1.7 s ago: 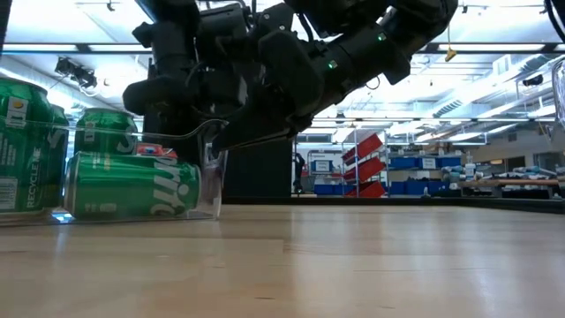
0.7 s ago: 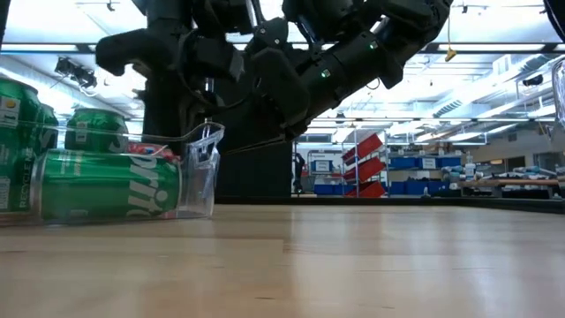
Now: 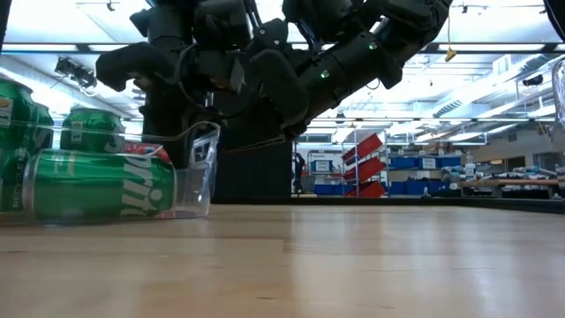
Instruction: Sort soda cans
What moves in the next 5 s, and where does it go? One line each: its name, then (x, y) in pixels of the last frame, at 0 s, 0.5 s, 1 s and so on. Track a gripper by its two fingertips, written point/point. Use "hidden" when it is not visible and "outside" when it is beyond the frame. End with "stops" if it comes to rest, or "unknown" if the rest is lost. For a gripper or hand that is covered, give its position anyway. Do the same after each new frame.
clear plastic bin for Sprite cans: (96, 172) (87, 172) (83, 171) (62, 170) (60, 170) (57, 170) (55, 169) (54, 160) (46, 154) stops
green Sprite can: (101, 186) (77, 186) (67, 185) (26, 184) (24, 185) (22, 185) (18, 185) (10, 165) (3, 159) (1, 155) (2, 154)
green Sprite can: (22, 159) (10, 157) (5, 156) hidden hidden hidden hidden hidden hidden hidden hidden
green Sprite can: (91, 162) (76, 161) (71, 161) (32, 159) (27, 159) (22, 158) (19, 158) (8, 157) hidden hidden hidden
robot's left gripper: (179, 169)/(179, 169) (139, 154)/(139, 154) (160, 175)/(160, 175) (110, 171)/(110, 171) (87, 148)/(87, 148) (109, 168)/(109, 168) (87, 173)/(87, 173) (59, 150)/(59, 150) (11, 116)/(11, 116) outside outside
robot's right gripper: (222, 146)/(222, 146) (225, 151)/(225, 151) (225, 152)/(225, 152) (226, 152)/(226, 152) (227, 153)/(227, 153) (217, 140)/(217, 140) (176, 155)/(176, 155) stops

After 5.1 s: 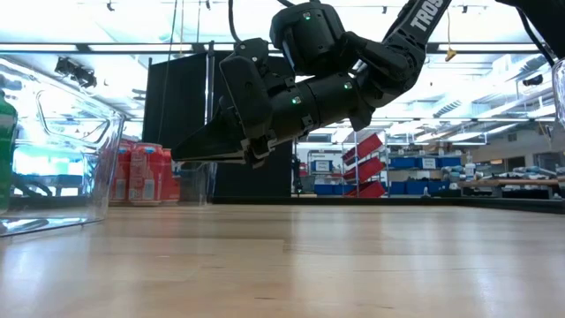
clear plastic bin for Sprite cans: (44, 154) (44, 154) (44, 154) (44, 154) (46, 154) (53, 157) (55, 157) (55, 157) (72, 163) (180, 167) (241, 170)
green Sprite can: (2, 154) (2, 154) (2, 154) (2, 154) (2, 154) (7, 157) (8, 157) (8, 157) (34, 157) (177, 157) (252, 160)
green Sprite can: hidden hidden hidden hidden hidden hidden hidden hidden (3, 148) (109, 151) (188, 155)
robot's right gripper: (176, 151)/(176, 151) (182, 92)/(185, 97) (132, 76)/(133, 78) (96, 116)/(96, 116) (73, 126)/(73, 126) (141, 130)/(141, 130) (164, 71)/(164, 71) (99, 91)/(99, 91) (150, 125)/(150, 125) (269, 148)/(269, 148) (303, 132)/(303, 132)

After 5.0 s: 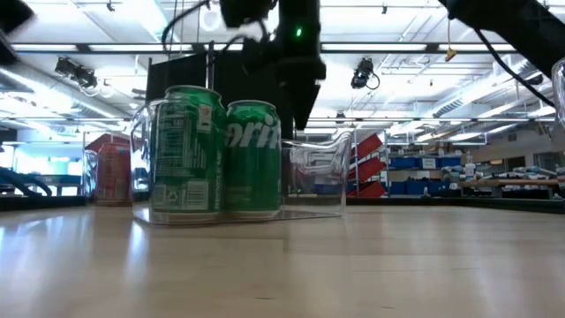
clear plastic bin for Sprite cans: (241, 170) (244, 170) (282, 172) (291, 172) (294, 172) (302, 176) (304, 178) (300, 178) (282, 179) (276, 179) (278, 179)
green Sprite can: (252, 160) (252, 160) (282, 163) (290, 163) (294, 163) (295, 168) (296, 170) (293, 170) (277, 172) (264, 173) (267, 173)
green Sprite can: (188, 155) (189, 155) (224, 159) (234, 160) (238, 160) (248, 167) (250, 169) (248, 169) (239, 171) (227, 171) (230, 172)
robot's left gripper: outside (127, 154)/(127, 154) (180, 162)/(180, 162) (219, 146)/(219, 146) (207, 60)/(207, 60) (180, 48)/(180, 48) (177, 48)/(177, 48) (168, 73)/(168, 73) (139, 149)/(139, 149) (139, 161)/(139, 161) (138, 164)/(138, 164)
robot's right gripper: (303, 132)/(303, 132) (331, 23)/(331, 23) (361, 20)/(361, 20) (325, 62)/(325, 62) (243, 120)/(243, 120) (233, 148)/(233, 148) (304, 130)/(304, 130) (322, 169)/(322, 169) (281, 176)/(281, 176) (242, 174)/(242, 174) (226, 151)/(226, 151)

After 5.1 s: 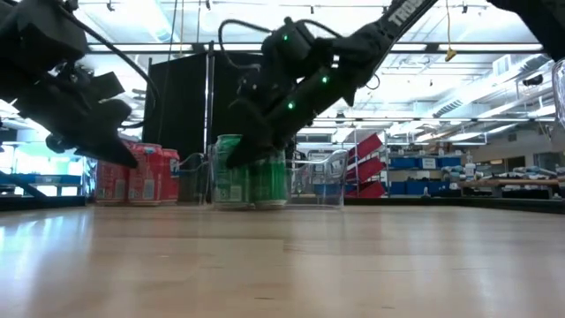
clear plastic bin for Spindrift cans: (561, 133) (561, 133) (561, 133) (561, 133) (556, 139) (522, 150) (474, 164) (468, 166) (468, 171) (471, 171) (472, 173)
white and pink Spindrift can: hidden hidden hidden hidden hidden hidden (516, 152) (513, 153) (475, 163) (466, 166) (465, 168)
white and pink Spindrift can: hidden hidden hidden hidden hidden hidden (563, 150) (563, 152) (545, 160) (538, 163) (531, 166)
white and pink Spindrift can: hidden hidden hidden hidden hidden hidden (469, 161) (467, 162) (459, 169) stops
robot's left gripper: (136, 165)/(136, 165) (125, 171)/(125, 171) (131, 166)/(131, 166) (173, 141)/(173, 141) stops
robot's right gripper: (227, 160)/(227, 160) (232, 161)/(232, 161) (246, 107)/(246, 107) (425, 24)/(425, 25) outside (424, 149)/(424, 149) (357, 100)/(357, 100) (563, 94)/(563, 94) (472, 160)/(472, 160) (554, 139)/(554, 139) outside

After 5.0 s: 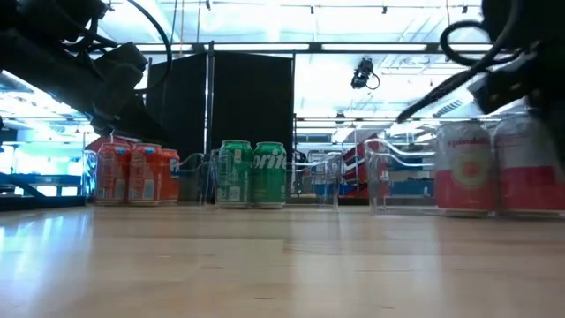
clear plastic bin for Spindrift cans: (472, 173) (431, 176) (408, 179) stops
white and pink Spindrift can: (465, 168) (431, 173) (417, 175) (407, 177) stops
white and pink Spindrift can: (531, 166) (482, 172) (456, 175) (445, 177) stops
white and pink Spindrift can: (458, 172) (422, 175) (401, 177) (397, 178) stops
robot's left gripper: (171, 140)/(171, 140) (171, 140)/(171, 140) (171, 140)/(171, 140) (184, 141)/(184, 141) (204, 138)/(204, 138) (220, 145)/(220, 145) (228, 167)/(228, 167) (229, 171)/(229, 171) (178, 155)/(178, 155) (92, 178)/(93, 178) (76, 178)/(77, 179)
robot's right gripper: outside (507, 178)/(507, 178) (468, 178)/(468, 178) (432, 185)/(432, 185) (439, 158)/(439, 158) (461, 179)/(461, 179) (432, 155)/(432, 155) (418, 147)/(418, 147) (418, 147)/(418, 147) (415, 146)/(415, 146) (412, 144)/(412, 144)

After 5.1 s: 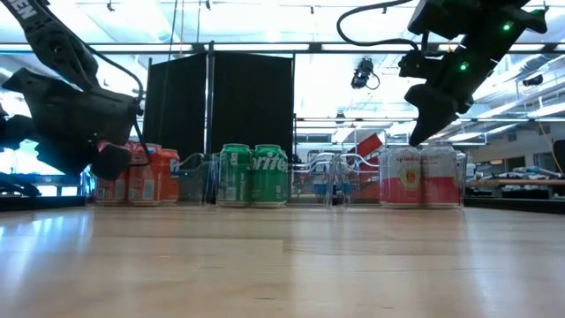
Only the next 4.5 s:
robot's left gripper: (76, 175)/(78, 176) (90, 172)/(92, 173) (93, 169)/(94, 169) (148, 157)/(149, 158) (166, 149)/(167, 149) (167, 149)/(167, 149) (168, 149)/(169, 149) (172, 146)/(172, 146) (174, 146)/(174, 146) (186, 136)/(187, 136)
robot's right gripper: (412, 144)/(412, 144) (409, 143)/(409, 143) (385, 143)/(385, 143) (329, 133)/(329, 133) (321, 159)/(321, 159) (339, 153)/(339, 153) (367, 178)/(367, 178) (382, 174)/(382, 174) (422, 184)/(422, 184) (415, 177)/(415, 177)

